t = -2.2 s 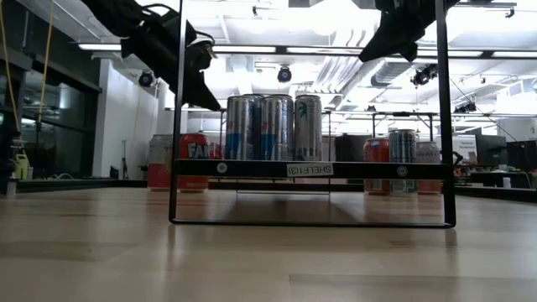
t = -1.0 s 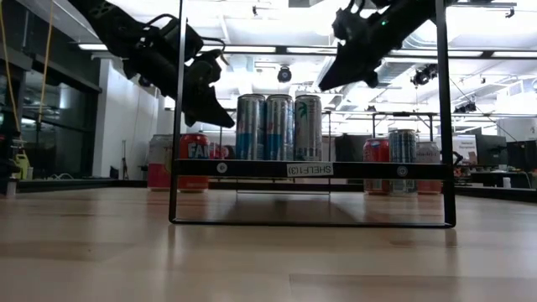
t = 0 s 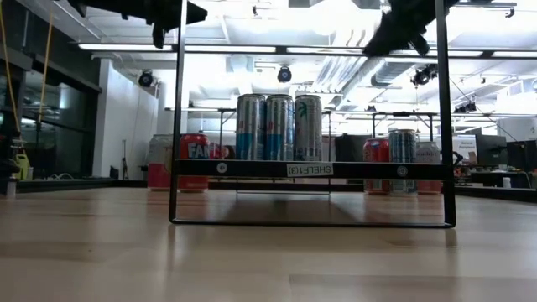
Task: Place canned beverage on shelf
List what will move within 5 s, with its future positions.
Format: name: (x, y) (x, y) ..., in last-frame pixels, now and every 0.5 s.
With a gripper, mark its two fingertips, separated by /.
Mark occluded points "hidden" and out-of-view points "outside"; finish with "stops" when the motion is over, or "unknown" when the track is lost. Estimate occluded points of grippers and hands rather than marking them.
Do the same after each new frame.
silver and blue Red Bull can: (403, 162) (403, 162) (403, 162) (404, 162) (409, 126) (360, 39) (317, 14) (292, 2) (280, 1) (268, 1) (243, 27)
robot's left gripper: (206, 17)/(206, 17) (206, 18)/(206, 18) (206, 18)/(206, 18) (206, 18)/(206, 18) (206, 19)/(206, 19) (209, 17)/(209, 12) outside outside outside (292, 0)/outside (246, 47)/(249, 36)
robot's right gripper: (363, 55)/(366, 58) (384, 107)/(405, 111) (385, 133)/(406, 132) (387, 151)/(408, 148) (398, 115)/(409, 117) (369, 9)/(361, 26) outside outside outside outside (341, 1)/(336, 28)

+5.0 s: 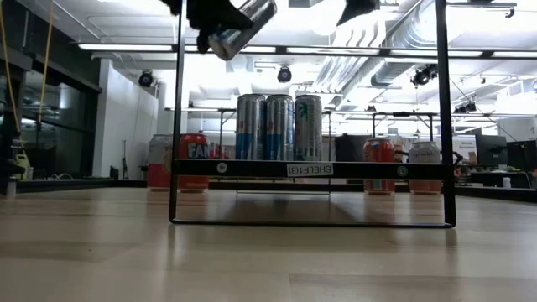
silver and blue Red Bull can: (243, 27) (261, 24) (268, 6) (268, 4) (271, 5) (356, 39) (343, 89) (332, 114) (322, 122) (313, 129) (311, 131)
robot's left gripper: (246, 47)/(249, 36) (275, 31)/(279, 14) (290, 2)/outside outside (288, 9)/outside (237, 52)/(236, 19) (219, 52)/(221, 22) (218, 45)/(221, 16) stops
robot's right gripper: (341, 1)/(336, 28) outside/(300, 22) outside outside outside (342, 14)/(340, 31) (335, 69)/(337, 81) (312, 98)/(317, 105) (302, 114)/(308, 120) stops

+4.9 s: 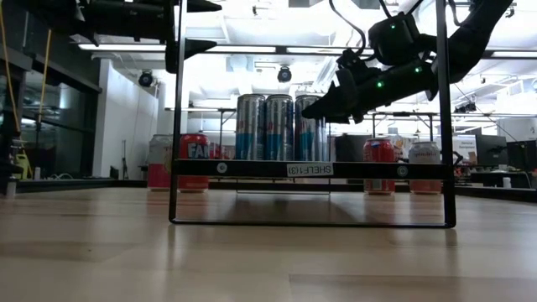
robot's right gripper: (303, 115)/(309, 121) (302, 116)/(309, 120) (318, 117)/(324, 125) (360, 13)/(361, 37) outside outside (368, 79)/(392, 86) (361, 135)/(385, 139) (369, 144)/(394, 144) (368, 153)/(392, 154) (369, 124)/(384, 125)

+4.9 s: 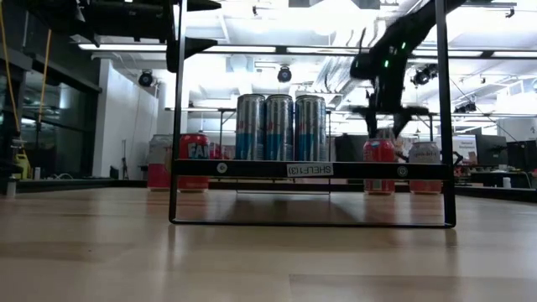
silver and blue Red Bull can: (385, 154) (377, 143) (368, 133) (351, 126) (340, 129) (336, 130) stops
robot's left gripper: (219, 42)/(221, 12) (219, 42)/(221, 12) (219, 42)/(220, 12) (218, 43)/(221, 14) (218, 43)/(221, 14) (218, 44)/(221, 13) (218, 44)/(221, 13) (218, 44)/(221, 13) (219, 42)/(220, 12) (219, 40)/(220, 9) (213, 20)/outside
robot's right gripper: (373, 142)/(390, 143) (388, 12)/(386, 27) (380, 74)/(372, 82) (348, 112)/(343, 116) (336, 116)/(332, 119) (334, 117)/(329, 119) (328, 113)/(322, 116) (328, 113)/(322, 116) (329, 95)/(325, 100) (310, 38)/(317, 54) (364, 47)/(368, 62)

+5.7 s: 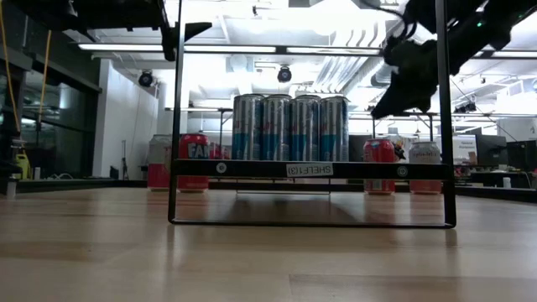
robot's left gripper: (213, 24)/outside (213, 25)/outside (213, 25)/outside (213, 25)/outside (213, 25)/outside (212, 27)/outside (212, 20)/outside (211, 19)/outside (210, 20)/outside (203, 45)/(211, 23) (177, 87)/(193, 67)
robot's right gripper: (372, 117)/(372, 117) (355, 131)/(355, 131) (347, 125)/(347, 125) (345, 123)/(345, 123) (344, 122)/(344, 122) (356, 112)/(356, 112) outside (349, 3)/(350, 5) outside/(355, 21) (348, 5)/(357, 31) (349, 10)/(362, 35)

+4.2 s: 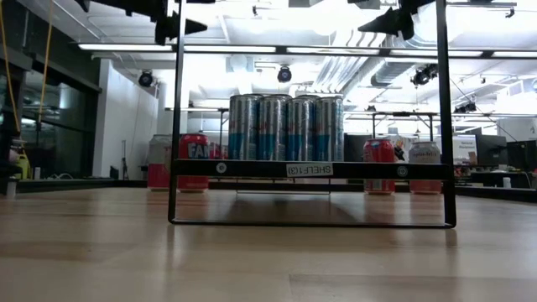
orange Fanta can: (193, 163) (193, 163) (193, 163) (193, 163) (193, 163) (195, 163) (197, 163) (198, 156) (199, 111) (212, 51) (239, 30)
robot's left gripper: (208, 28)/(214, 5) (196, 60)/(207, 38) (173, 101)/(190, 83) (180, 128)/(199, 120) (188, 133)/(207, 127) (188, 146)/(207, 143) (191, 152)/(209, 151) (193, 151)/(207, 151) (193, 96)/(206, 93) (190, 40)/(201, 32) (230, 4)/outside
robot's right gripper: (348, 3)/(357, 29) (348, 5)/(357, 31) (352, 15)/(368, 39) (350, 21)/(367, 45) (344, 34)/(362, 55) (344, 34)/(362, 55) (344, 34)/(362, 55) (344, 34)/(362, 55) (345, 35)/(362, 56) (343, 33)/(360, 56) outside/(330, 20)

